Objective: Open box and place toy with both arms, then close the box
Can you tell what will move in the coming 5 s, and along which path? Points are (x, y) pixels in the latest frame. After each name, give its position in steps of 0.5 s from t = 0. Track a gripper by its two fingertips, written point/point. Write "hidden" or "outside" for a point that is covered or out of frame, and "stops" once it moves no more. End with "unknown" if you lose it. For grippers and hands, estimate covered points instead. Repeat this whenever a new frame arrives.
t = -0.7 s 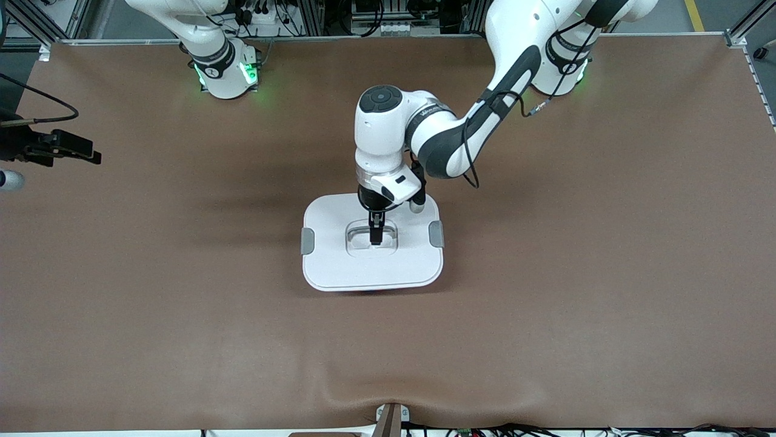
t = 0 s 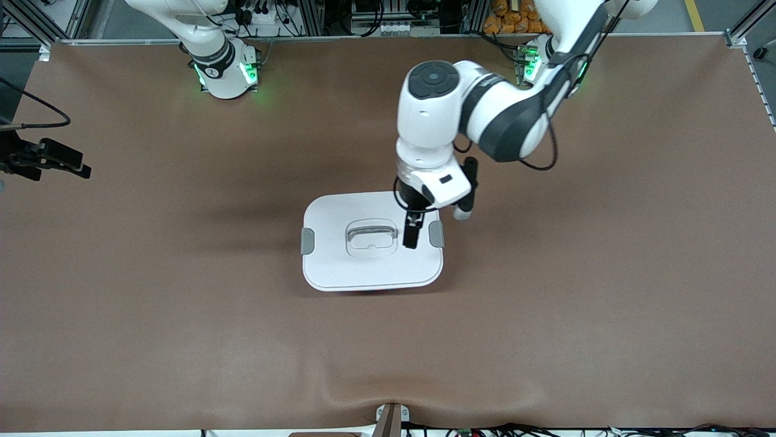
robot's left gripper: (411, 246)/(418, 212) (477, 243)/(494, 207) (529, 230)/(560, 200) (587, 217)/(627, 194) (629, 201)/(676, 184) (666, 172)/(717, 160) (663, 152)/(716, 144) (655, 138)/(708, 130) (650, 135)/(702, 130) stops
robot's right gripper: (41, 176)/(87, 174) (40, 173)/(86, 171) (43, 174)/(89, 171) (41, 164)/(87, 165) (53, 148)/(101, 148) stops

